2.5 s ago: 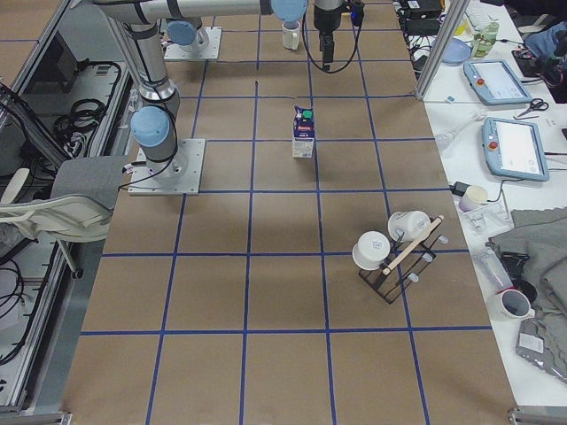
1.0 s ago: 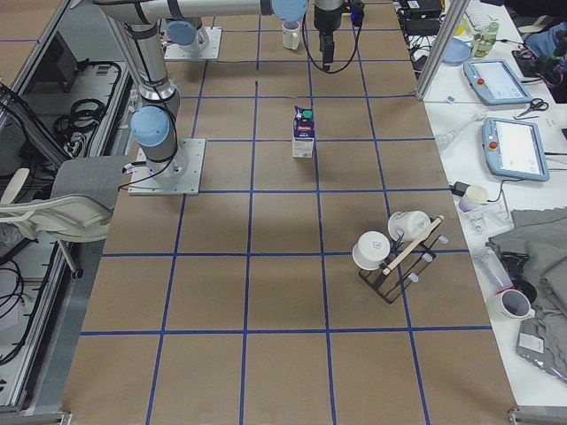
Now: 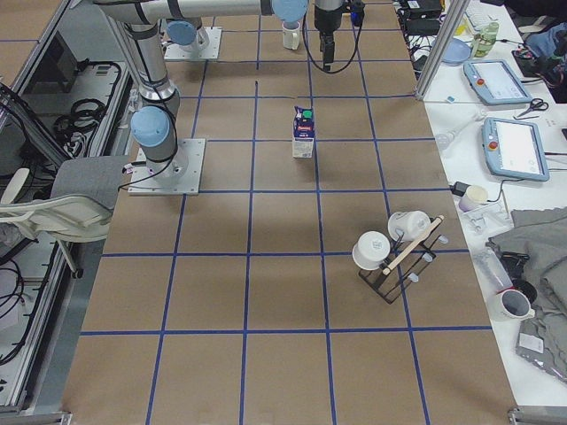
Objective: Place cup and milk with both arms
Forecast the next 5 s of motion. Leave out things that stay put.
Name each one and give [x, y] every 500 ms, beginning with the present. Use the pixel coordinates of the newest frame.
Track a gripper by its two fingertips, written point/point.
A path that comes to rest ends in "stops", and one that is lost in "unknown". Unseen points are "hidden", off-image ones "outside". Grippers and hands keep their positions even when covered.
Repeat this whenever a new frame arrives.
white mug: [291, 35] [291, 35] [291, 35] [291, 35] [291, 35] [291, 40] [291, 53] [291, 65] [288, 76] [283, 85] [282, 88]
robot's left gripper: outside outside outside/[301, 3] [296, 13]/[297, 22] [294, 23]/[295, 30] [294, 29]/[294, 29] [297, 37]/[297, 37] [293, 56]/[293, 57] [282, 71]/[282, 71] [279, 76]/[280, 77] [283, 66]/[286, 73]
robot's right gripper: [324, 53]/[326, 70] [324, 53]/[326, 70] [324, 53]/[326, 71] [324, 53]/[326, 70] [324, 53]/[326, 71] [323, 53]/[325, 71] [320, 53]/[323, 70] [320, 54]/[322, 71] [317, 60]/[320, 78] [316, 68]/[318, 86] [313, 87]/[315, 105]

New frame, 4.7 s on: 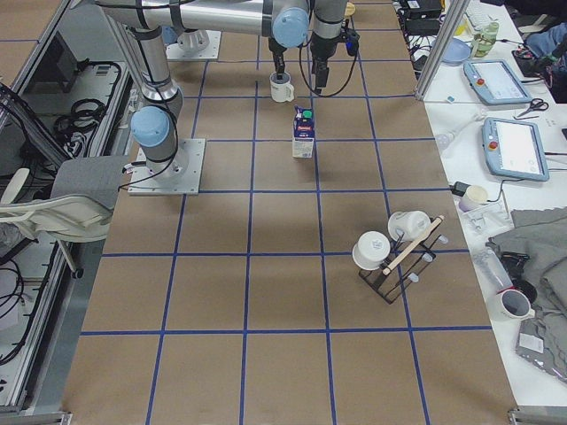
blue and white milk carton: [303, 133] [303, 133] [303, 133] [303, 133] [304, 131] [307, 127] [302, 115] [287, 94] [285, 95] stops
robot's left gripper: [279, 73]/[281, 77] [288, 56]/[291, 65] [302, 11]/[304, 20] outside outside outside stops
robot's right gripper: [315, 74]/[317, 92] [311, 92]/[313, 111] [305, 105]/[307, 122] [301, 109]/[303, 125] [300, 115]/[301, 124] [305, 110]/[305, 117] [302, 90]/[303, 98] [287, 76]/[287, 82] [281, 75]/[280, 81] [281, 72]/[280, 84] [290, 61]/[289, 76]

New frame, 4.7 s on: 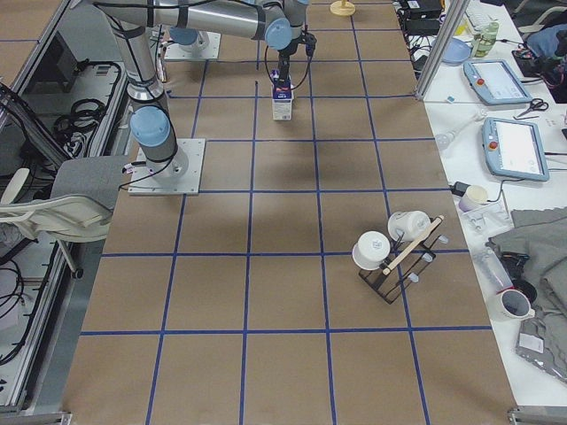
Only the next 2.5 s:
robot's right gripper: [281, 70]/[281, 84] [298, 54]/[297, 70] [313, 52]/[308, 68] [318, 49]/[314, 66] [315, 39]/[316, 56] [313, 38]/[316, 55]

